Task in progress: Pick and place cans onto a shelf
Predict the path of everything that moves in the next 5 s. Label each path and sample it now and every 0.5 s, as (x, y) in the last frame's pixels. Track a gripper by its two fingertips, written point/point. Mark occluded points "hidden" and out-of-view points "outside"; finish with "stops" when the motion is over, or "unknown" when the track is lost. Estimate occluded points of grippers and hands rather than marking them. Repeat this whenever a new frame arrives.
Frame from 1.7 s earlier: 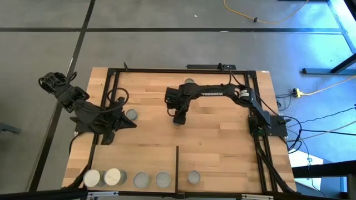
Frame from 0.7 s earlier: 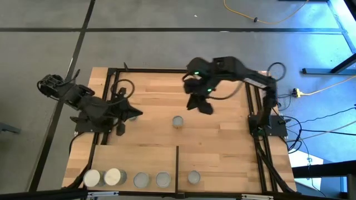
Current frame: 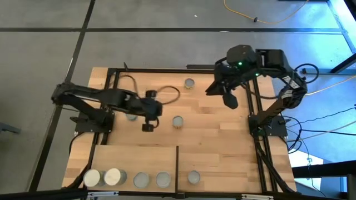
orange striped can: (178, 122) hidden hidden hidden hidden hidden hidden hidden hidden (142, 111) (129, 126)
robot's left gripper: (162, 112)/(162, 114) (171, 119)/(170, 121) (176, 125)/(174, 127) (176, 125)/(175, 126) (176, 124)/(175, 126) (176, 124)/(174, 126) (175, 124)/(175, 125) (171, 117)/(171, 117) (157, 115)/(157, 115) (141, 113)/(141, 113) (126, 127)/(126, 127)

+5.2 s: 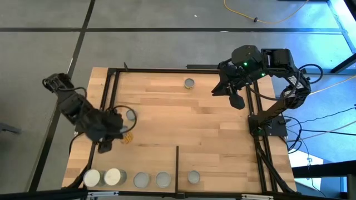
orange striped can: (125, 136) (117, 154) (110, 155) (104, 155) stops
robot's left gripper: (123, 138)/(123, 138) (115, 156)/(115, 156) (107, 155)/(107, 155) (103, 155)/(103, 155) (104, 157)/(104, 158) (100, 158)/(100, 160) (112, 147)/(112, 149) (112, 138)/(112, 140) (110, 140)/(110, 142) stops
robot's right gripper: (212, 96)/(212, 93) (212, 95)/(212, 93) (212, 95)/(212, 93) (212, 95)/(212, 93) (212, 95)/(212, 93) (212, 95)/(212, 93) (213, 109)/(212, 107) (209, 138)/(209, 136) (199, 158)/(198, 156) (199, 160)/(199, 159) (197, 164)/(197, 162)

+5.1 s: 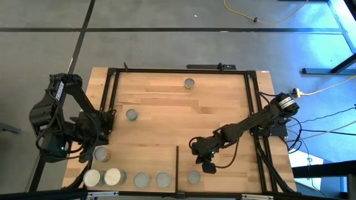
red can with grey lid: (194, 177) (194, 177) (194, 177) (194, 177) (194, 176) (194, 174) (193, 168) (194, 155) (195, 141) (188, 125) (168, 127)
robot's right gripper: (196, 164)/(196, 163) (196, 164)/(196, 162) (195, 171)/(194, 168) (191, 173)/(191, 170) (192, 173)/(191, 170) (191, 167)/(191, 167) (192, 161)/(192, 161) (192, 151)/(192, 150) (195, 138)/(195, 138) (187, 118)/(187, 118) (164, 118)/(164, 118)

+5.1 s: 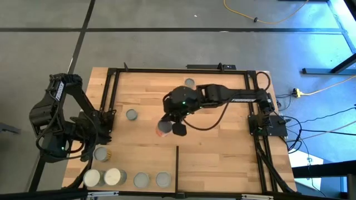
red can with grey lid: (164, 128) (163, 128) (164, 114) (164, 116) stops
robot's left gripper: (112, 139)/(112, 141) (112, 138)/(112, 140) (112, 138)/(112, 140) (113, 137)/(113, 139) (114, 136)/(114, 138) (114, 136)/(114, 138) (114, 136)/(114, 138) (115, 134)/(115, 136) (126, 121)/(126, 123) (136, 108)/(136, 110) (147, 103)/(147, 105)
robot's right gripper: (162, 120)/(162, 120) (161, 122)/(161, 122) (162, 109)/(162, 109) (162, 110)/(162, 110) (161, 114)/(161, 114) (162, 113)/(162, 112) (162, 112)/(162, 110) (155, 107)/(155, 104) (164, 112)/(163, 109) (192, 108)/(190, 104) (214, 98)/(212, 93)

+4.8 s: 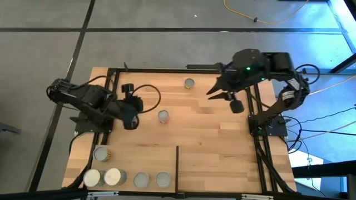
robot's left gripper: (143, 106)/(143, 107) (152, 103)/(152, 105) (161, 122)/(160, 124) (161, 119)/(160, 121) (159, 119)/(159, 120) (160, 119)/(160, 121) (161, 120)/(160, 122) (164, 123)/(163, 125) (164, 120)/(164, 122) stops
robot's right gripper: (208, 100)/(207, 96) (217, 94)/(216, 90) stops

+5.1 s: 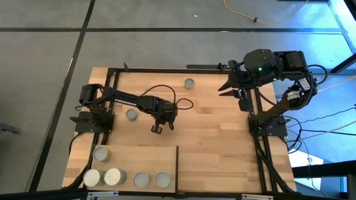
red can with grey lid: hidden hidden hidden (132, 125) (122, 145) (121, 154) (119, 157) hidden hidden hidden (119, 156)
robot's left gripper: (166, 121)/(165, 121) (164, 115)/(164, 115) (149, 112)/(149, 112) (131, 129)/(131, 129) (120, 148)/(120, 148) (119, 160)/(119, 160) (118, 160)/(118, 160) (120, 160)/(120, 162) (119, 159)/(119, 161) (118, 161)/(119, 163) (127, 142)/(127, 143)

